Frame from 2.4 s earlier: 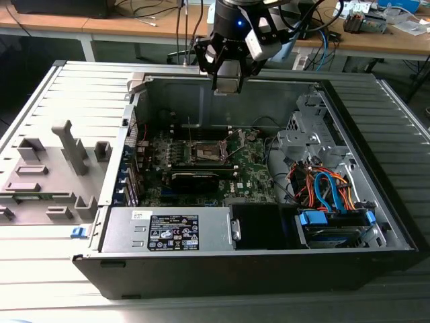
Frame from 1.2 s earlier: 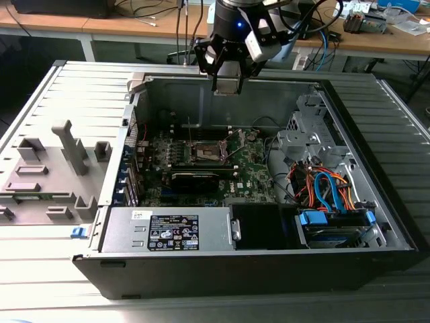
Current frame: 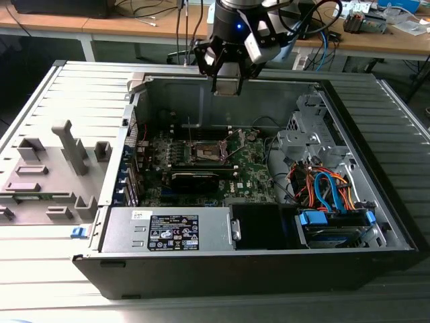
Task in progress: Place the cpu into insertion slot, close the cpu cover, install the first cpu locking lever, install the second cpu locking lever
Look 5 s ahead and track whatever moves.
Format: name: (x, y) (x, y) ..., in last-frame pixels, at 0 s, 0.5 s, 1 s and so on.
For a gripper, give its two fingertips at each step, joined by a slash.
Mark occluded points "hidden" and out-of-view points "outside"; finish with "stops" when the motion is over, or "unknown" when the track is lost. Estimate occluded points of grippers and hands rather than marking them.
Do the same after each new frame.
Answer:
square silver CPU: (226, 88) (226, 89) (226, 90) (225, 92) (225, 92) (225, 93) (225, 93) (225, 94) (224, 95) stops

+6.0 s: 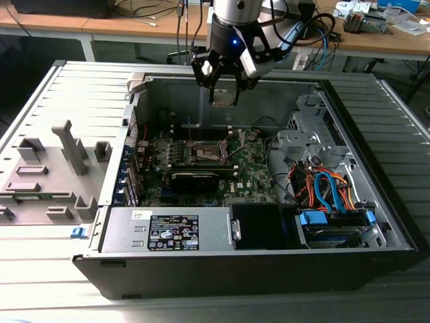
square silver CPU: (223, 99) (223, 100) (223, 102) (222, 104) (222, 104) (222, 104) (222, 105) (222, 105) (221, 107) stops
gripper: (233, 103)/(212, 102) (233, 103)/(212, 102) (233, 105)/(212, 104) (233, 106)/(212, 105) (233, 107)/(212, 106) (233, 108)/(212, 107) (233, 109)/(212, 107) (232, 109)/(212, 108) (232, 110)/(211, 109) stops

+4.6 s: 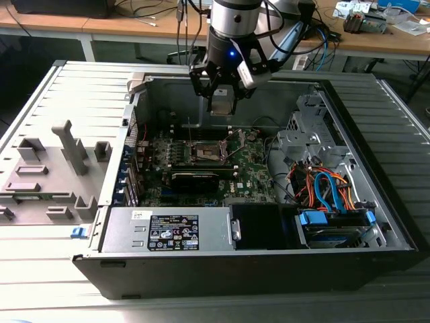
square silver CPU: (221, 108) (220, 109) (219, 110) (219, 112) (219, 113) (218, 114) (218, 114) stops
gripper: (231, 111)/(211, 110) (230, 112)/(210, 112) (230, 113)/(209, 112) (229, 114)/(208, 114) (228, 116)/(208, 115) (228, 117)/(208, 116) (228, 117)/(207, 117) (228, 118)/(207, 118) stops

